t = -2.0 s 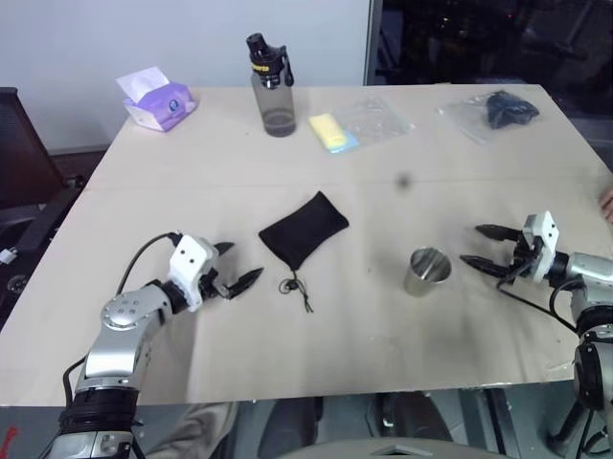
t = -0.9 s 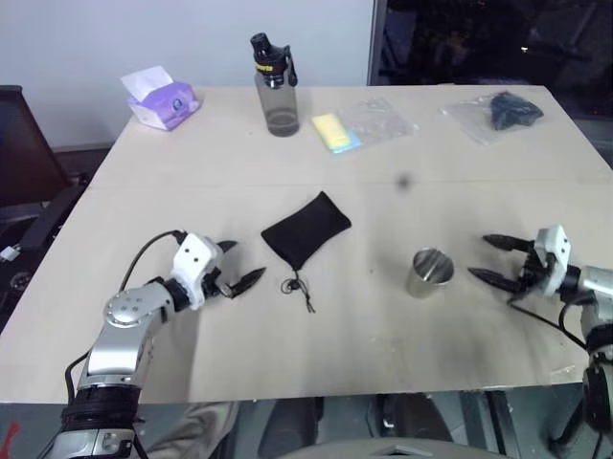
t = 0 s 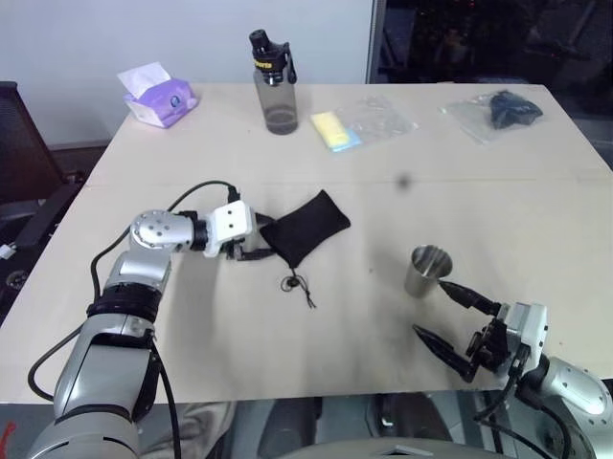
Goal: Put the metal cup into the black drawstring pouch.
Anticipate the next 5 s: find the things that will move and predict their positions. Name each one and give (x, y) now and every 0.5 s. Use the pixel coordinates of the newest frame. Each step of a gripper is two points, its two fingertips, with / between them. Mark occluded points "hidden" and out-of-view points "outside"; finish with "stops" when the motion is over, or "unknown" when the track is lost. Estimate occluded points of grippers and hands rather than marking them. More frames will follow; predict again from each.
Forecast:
metal cup: (428, 272) (428, 272) (448, 287) (415, 262) (374, 236) (379, 216) (401, 183) (404, 191) (392, 198) (380, 205) (400, 176)
black drawstring pouch: (305, 230) (312, 228) (322, 227) (343, 220) (367, 213) (363, 191) (351, 181) (357, 175) (358, 171) (360, 166) (366, 166)
left gripper: (277, 221)/(279, 251) (283, 230)/(282, 235) (292, 224)/(291, 229) (321, 215)/(320, 220) (352, 208)/(351, 213) (368, 202)/(367, 208) (374, 201)/(374, 206) (366, 174)/(366, 179) (369, 176)/(369, 180) (373, 177)/(373, 182) (376, 185)/(376, 189)
right gripper: (439, 281)/(413, 325) (438, 245)/(413, 296) (442, 297)/(436, 304) (407, 270)/(402, 276) (367, 246)/(361, 251) (372, 220)/(366, 226) (386, 183)/(381, 187) (390, 195)/(384, 198) (378, 202)/(372, 206) (367, 208)/(361, 213) (389, 175)/(382, 179)

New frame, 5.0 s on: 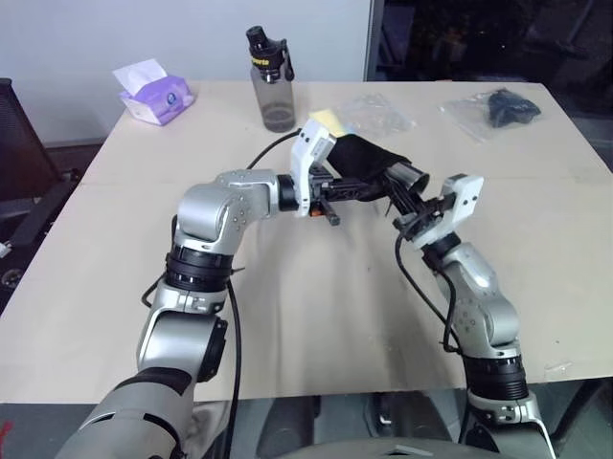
metal cup: (400, 176) (380, 191) (380, 201) (382, 208) (387, 213) (385, 215) hidden hidden hidden hidden hidden
black drawstring pouch: (366, 166) (369, 187) (373, 196) (378, 203) (383, 209) (382, 209) (383, 201) (384, 193) (382, 195) (403, 182) (416, 174)
left gripper: (376, 185)/(376, 189) (395, 186)/(395, 191) (394, 186)/(394, 191) (395, 187)/(395, 192) (395, 192)/(395, 197) (392, 188)/(393, 194) (392, 156)/(401, 167) (393, 124)/(409, 140) (395, 118)/(411, 132) (403, 136)/(407, 142) (394, 127)/(399, 133)
right gripper: (389, 175)/(382, 179) (374, 201)/(368, 206) (381, 188)/(366, 219) (402, 194)/(373, 236) (418, 233)/(394, 256) (409, 225)/(404, 230) (402, 161)/(398, 168) (396, 97)/(391, 106) (393, 59)/(387, 67) (403, 17)/(395, 25) (429, 0)/(421, 0)

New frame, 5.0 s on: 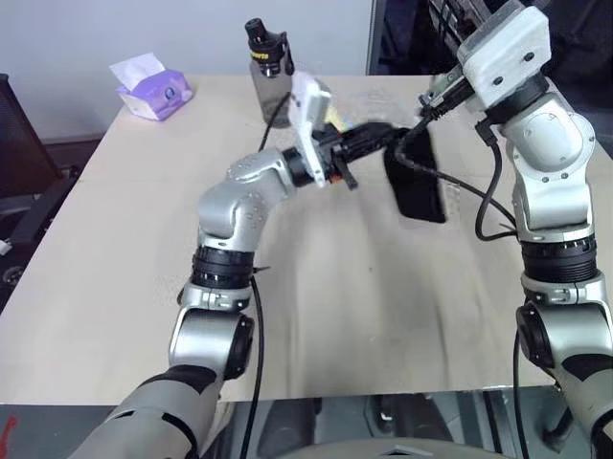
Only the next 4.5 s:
black drawstring pouch: (416, 174) (385, 187) (402, 173) (417, 179) (413, 184) (394, 174) (379, 176) (403, 190) (388, 179) (371, 188)
left gripper: (394, 127)/(399, 133) (397, 109)/(418, 134) (407, 119)/(415, 128) (402, 112)/(420, 130) (408, 116)/(427, 136) (409, 124)/(426, 142) (406, 102)/(422, 122) (410, 114)/(417, 121) (397, 156)/(407, 172) (343, 170)/(360, 188)
right gripper: (429, 0)/(421, 0) (405, 0)/(397, 10) (397, 0)/(389, 0) (395, 0)/(387, 1) (399, 0)/(391, 4) (420, 0)/(413, 0) (401, 0)/(394, 4) (399, 0)/(392, 5) (469, 0)/(460, 0) (415, 45)/(379, 94)

